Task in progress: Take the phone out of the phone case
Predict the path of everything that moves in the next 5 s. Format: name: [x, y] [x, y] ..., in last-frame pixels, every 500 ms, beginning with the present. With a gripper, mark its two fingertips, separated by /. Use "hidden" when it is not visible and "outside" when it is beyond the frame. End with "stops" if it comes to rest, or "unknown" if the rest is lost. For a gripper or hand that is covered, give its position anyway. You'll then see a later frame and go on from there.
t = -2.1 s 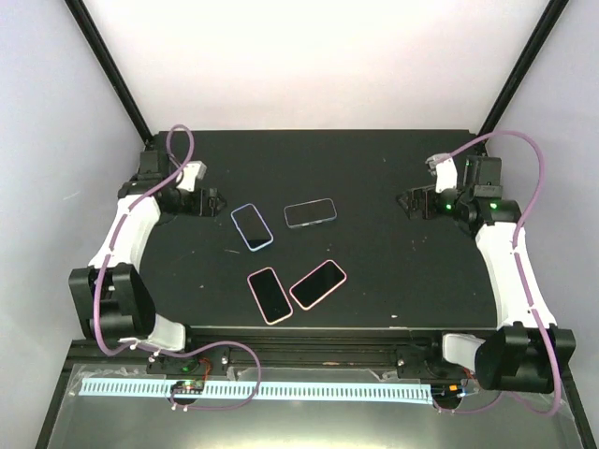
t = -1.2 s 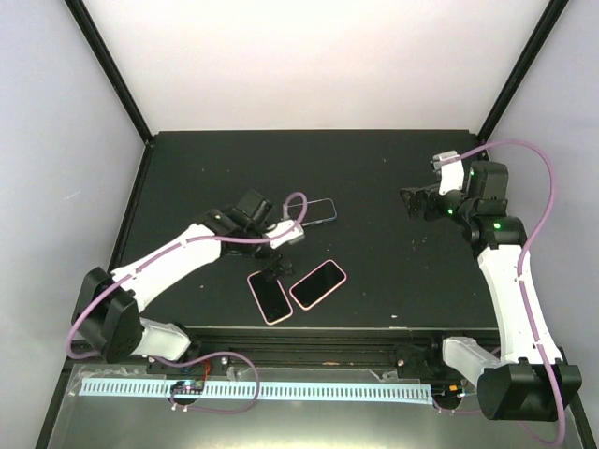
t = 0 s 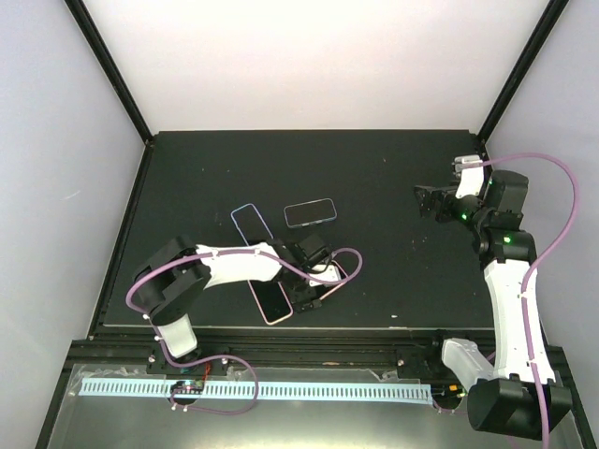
pink phone case: [319, 284] [320, 278] [319, 265] [316, 242] [315, 239] [315, 239] [316, 240] [318, 241] [319, 243] [320, 249] [323, 254]
black smartphone: [319, 284] [320, 278] [319, 265] [316, 242] [315, 239] [315, 239] [316, 240] [318, 241] [319, 243] [320, 249] [323, 254]
left gripper: [299, 309]/[316, 301] [308, 296]/[312, 280] [315, 280]/[309, 258] [317, 257]/[308, 235] [316, 231]/[309, 215] [309, 257]/[302, 237] [307, 259]/[301, 236] [306, 257]/[303, 233] [309, 257]/[306, 233] [315, 263]/[310, 240] [322, 268]/[313, 247]
right gripper: [415, 191]/[416, 187] [413, 190]/[414, 186] [411, 187]/[412, 184] [407, 183]/[408, 179] [387, 177]/[388, 174] [388, 177]/[389, 175] [388, 179]/[389, 176] [387, 181]/[388, 177] [387, 184]/[387, 180] stops

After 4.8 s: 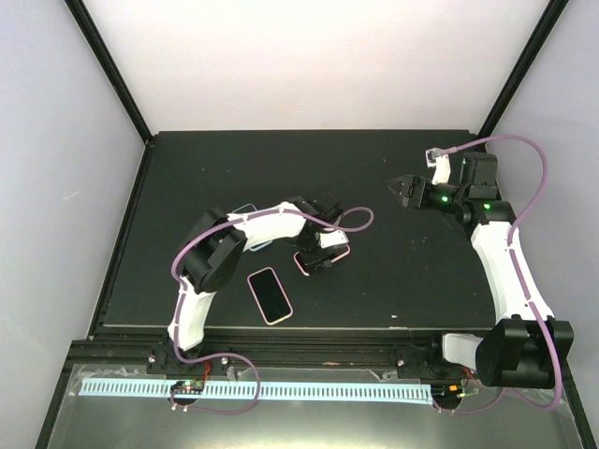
pink phone case: [322, 256] [324, 251] [324, 241] [327, 217] [328, 202] [326, 197] [328, 197] [328, 207] [327, 218] [324, 224] [320, 231]
black smartphone: [322, 256] [324, 251] [324, 241] [327, 217] [328, 202] [326, 197] [328, 197] [328, 207] [327, 218] [324, 224] [320, 231]
left gripper: [320, 270]/[311, 250] [326, 263]/[316, 242] [327, 254]/[315, 234] [328, 234]/[313, 215] [327, 224]/[310, 205] [325, 223]/[308, 203] [325, 223]/[308, 205] [316, 230]/[307, 218] [316, 240]/[312, 233] [323, 244]/[318, 239] [320, 247]/[315, 243]
right gripper: [387, 185]/[387, 181] [387, 188]/[387, 184] [386, 186]/[387, 182] [369, 183]/[370, 179] [353, 185]/[354, 180] [344, 191]/[345, 186] [344, 191]/[345, 187] [343, 198]/[345, 194] [341, 205]/[345, 202] [340, 210]/[344, 206] [342, 215]/[346, 205]

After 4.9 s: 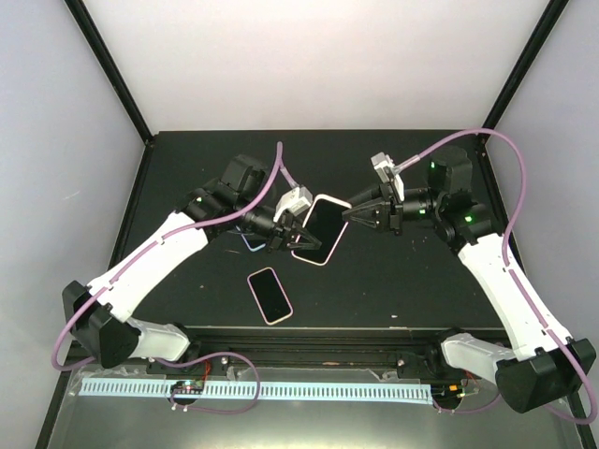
pink phone case: [321, 229] [316, 237] [316, 237] [315, 236] [314, 236] [314, 237] [314, 238] [315, 236] [318, 226] [324, 217] [326, 216]
black smartphone: [321, 229] [316, 237] [316, 237] [315, 236] [314, 236] [314, 237] [314, 238] [315, 236] [318, 226] [324, 217] [326, 216]
left gripper: [321, 246]/[316, 241] [315, 253]/[311, 248] [314, 253]/[310, 248] [314, 253]/[310, 248] [314, 253]/[310, 248] [314, 254]/[309, 249] [313, 255]/[309, 250] [313, 253]/[309, 248] [318, 243]/[313, 238] [324, 234]/[319, 230] [328, 232]/[322, 229]
right gripper: [342, 215]/[346, 205] [344, 216]/[343, 208] [344, 216]/[343, 210] [344, 215]/[343, 209] [343, 214]/[343, 209] [343, 214]/[342, 210] [346, 210]/[345, 206] [355, 199]/[356, 194] [354, 211]/[355, 196] [343, 212]/[347, 200] [338, 203]/[342, 200]

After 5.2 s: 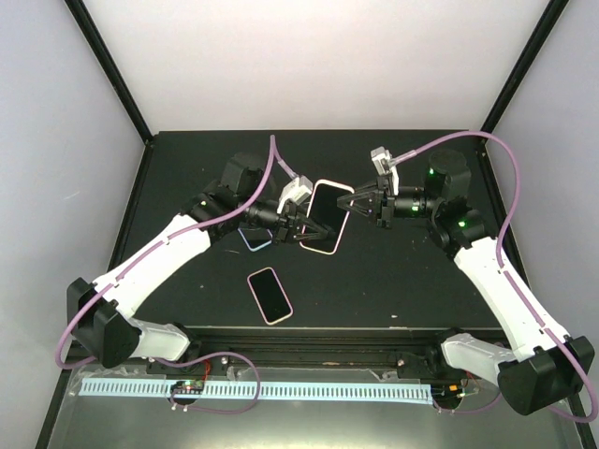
left gripper: [328, 233]/[323, 230] [303, 246]/[305, 229] [301, 247]/[304, 231] [303, 242]/[305, 230] [305, 235]/[307, 231] [305, 234]/[307, 229] [306, 234]/[309, 228] [307, 233]/[310, 226] [305, 229]/[309, 218] [302, 225]/[307, 210] [302, 221]/[305, 207]
right gripper: [337, 200]/[341, 199] [343, 194]/[346, 193] [343, 196]/[346, 195] [344, 196]/[347, 196] [346, 194]/[349, 193] [347, 194]/[350, 193] [344, 196]/[347, 195] [339, 201]/[343, 200] [335, 202]/[338, 201] [329, 201]/[333, 200] [326, 195]/[330, 194]

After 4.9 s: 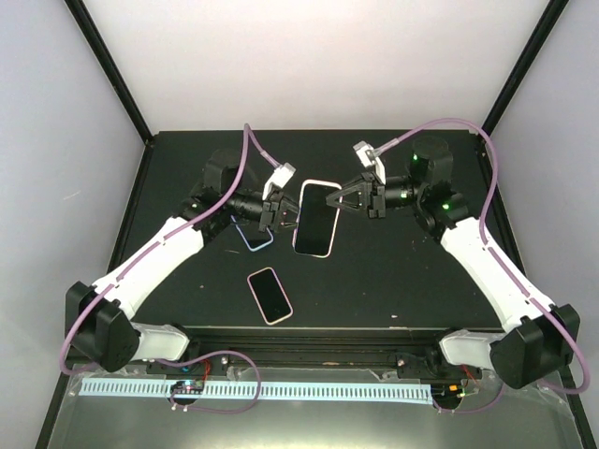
pink phone case: [317, 218] [316, 200] [308, 190] [303, 190] [300, 191] [300, 192] [300, 192] [301, 192] [306, 197] [306, 203] [300, 207]
black smartphone: [317, 218] [316, 200] [308, 190] [303, 188] [301, 189] [301, 190] [301, 190] [302, 191] [309, 195] [319, 193] [328, 192]
left gripper: [302, 224]/[306, 210] [300, 208]/[302, 197] [298, 199]/[297, 189] [292, 198]/[291, 190] [289, 198]/[289, 192] [290, 198]/[289, 192] [289, 198]/[288, 192] [290, 199]/[289, 192] [297, 202]/[296, 196] [300, 206]/[298, 202] [299, 208]/[295, 207]
right gripper: [326, 198]/[330, 197] [327, 183]/[329, 182] [328, 185]/[330, 182] [314, 204]/[318, 202] [299, 217]/[308, 210] [294, 219]/[307, 209] [292, 218]/[308, 207] [293, 209]/[306, 198] [297, 203]/[313, 194] [306, 197]/[324, 191] [319, 191]/[342, 185]

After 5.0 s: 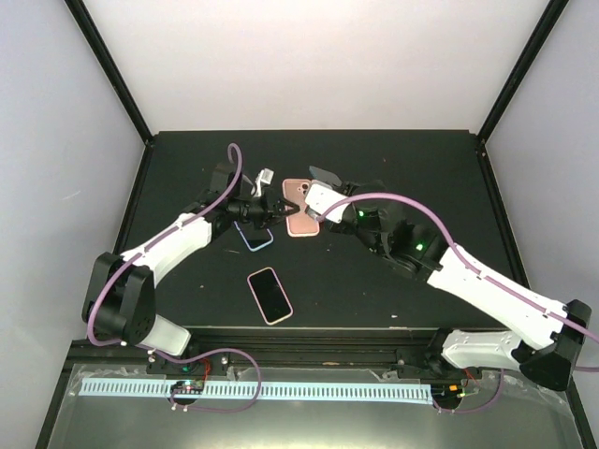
pink phone case: [300, 208] [292, 188] [285, 192] [284, 192] [284, 196] [285, 197] [285, 198] [285, 198] [285, 200] [284, 198] [279, 188]
black smartphone: [328, 192] hidden hidden hidden hidden [433, 204] stops
left gripper: [299, 209]/[296, 208] [291, 190]/[287, 191] [283, 194]/[280, 194] [283, 194]/[279, 195] [284, 198]/[280, 199] [284, 199]/[281, 200] [285, 200]/[282, 201] [285, 200]/[282, 201] [285, 202]/[282, 203] [284, 200]/[280, 201] [278, 191]/[275, 192]
right gripper: [315, 191]/[340, 184] [368, 202]/[383, 194] [418, 208]/[436, 201] [421, 210]/[444, 203] [422, 204]/[447, 201] [420, 202]/[446, 200] [420, 201]/[446, 199] [420, 198]/[446, 197] [418, 198]/[448, 196] [420, 195]/[446, 194] [399, 185]/[417, 176]

